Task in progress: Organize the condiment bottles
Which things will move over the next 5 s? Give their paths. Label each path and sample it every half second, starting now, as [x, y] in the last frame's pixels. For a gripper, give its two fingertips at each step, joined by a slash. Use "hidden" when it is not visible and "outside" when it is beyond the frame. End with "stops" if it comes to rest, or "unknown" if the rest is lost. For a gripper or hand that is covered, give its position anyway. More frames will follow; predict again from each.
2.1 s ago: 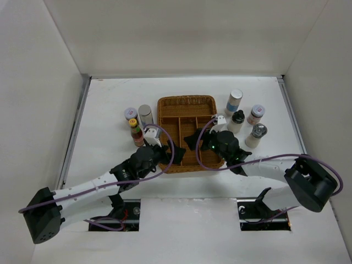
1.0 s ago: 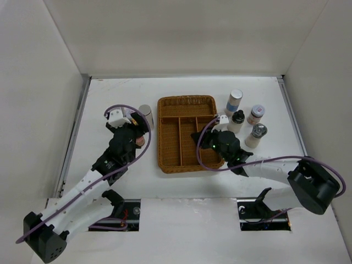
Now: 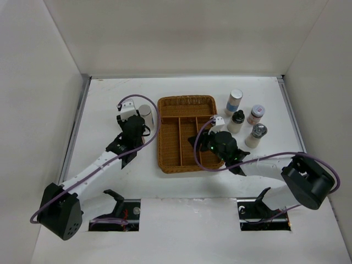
red sauce bottle with yellow cap: [136, 133] [151, 130] [171, 98] hidden [171, 101] stops
tall white shaker with silver lid: [146, 117] hidden hidden [146, 117] hidden hidden hidden hidden [156, 108] hidden hidden
robot's left gripper: [129, 121]/[135, 119] [142, 109]/[150, 108] [163, 86]/[170, 85] [167, 89]/[173, 88] [157, 91]/[176, 90] [137, 101]/[155, 97] [135, 113]/[151, 110] [138, 110]/[150, 108] [158, 109]/[170, 108] [165, 116]/[176, 116] [159, 113]/[178, 113]
robot's right gripper: [188, 139]/[195, 137] [189, 136]/[196, 135] [192, 133]/[199, 132] [192, 133]/[199, 132] [193, 132]/[201, 131] stops

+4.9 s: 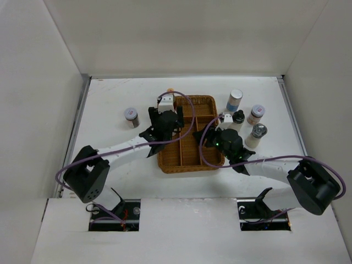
short dark jar with white lid: [131, 117] [131, 117] hidden hidden hidden hidden hidden [168, 141] stops
white grinder with clear dark top: [256, 135] [256, 135] [256, 135] [256, 135] [256, 135] [256, 135] [256, 135] hidden [256, 135] [255, 135] [241, 136]
robot's left gripper: [161, 115]/[178, 115] [131, 109]/[150, 103] [123, 118]/[139, 111] [124, 119]/[136, 114] [148, 120]/[162, 120] [164, 133]/[176, 135] [160, 135]/[178, 139] [142, 127]/[161, 124] [134, 132]/[152, 125] stops
robot's right gripper: [193, 133]/[202, 132] [194, 131]/[202, 131] [193, 132]/[202, 131] [193, 132]/[202, 132] [195, 133]/[202, 132] [204, 126]/[211, 126] [209, 126]/[211, 126] [237, 116]/[254, 123] [255, 122]/[273, 131] [252, 123]/[265, 129] [242, 123]/[256, 127]

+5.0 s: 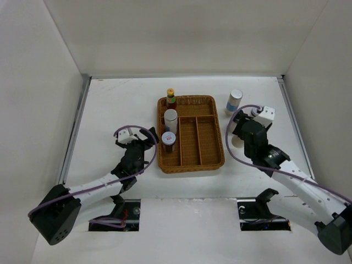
white grinder with clear dark top: [240, 136] [193, 119] [188, 122] stops
white bottle with black cap: [236, 122] [236, 122] [236, 122] [236, 122] hidden [225, 121] [202, 134] [190, 146] stops
tall shaker with blue label: [234, 102] [234, 102] [234, 102] [234, 102] hidden [234, 102] [234, 102] [234, 102] [234, 102] [226, 104] [217, 106]
robot's right gripper: [239, 122]/[253, 126] [190, 109]/[202, 110] [181, 112]/[194, 111] [195, 105]/[212, 105] [234, 113]/[251, 118] [231, 115]/[243, 117] [188, 130]/[201, 128] [182, 138]/[198, 134] [227, 93]/[246, 98] [228, 91]/[243, 94] [225, 93]/[239, 94]

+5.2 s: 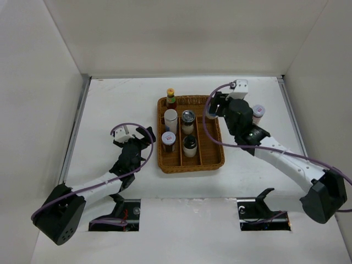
tall shaker with blue label: [213, 107] [209, 122] stops
short tan jar with white lid: [256, 114] [256, 114] hidden [256, 114] hidden hidden hidden hidden [209, 148] stops
robot's right gripper: [212, 98]/[226, 98] [202, 115]/[215, 115] [235, 96]/[253, 102] [254, 106]/[270, 115] [254, 110]/[265, 115] [239, 118]/[252, 122] [217, 139]/[231, 139] [202, 146]/[216, 144] [200, 144]/[218, 142] [245, 110]/[259, 121] [242, 121]/[252, 133]

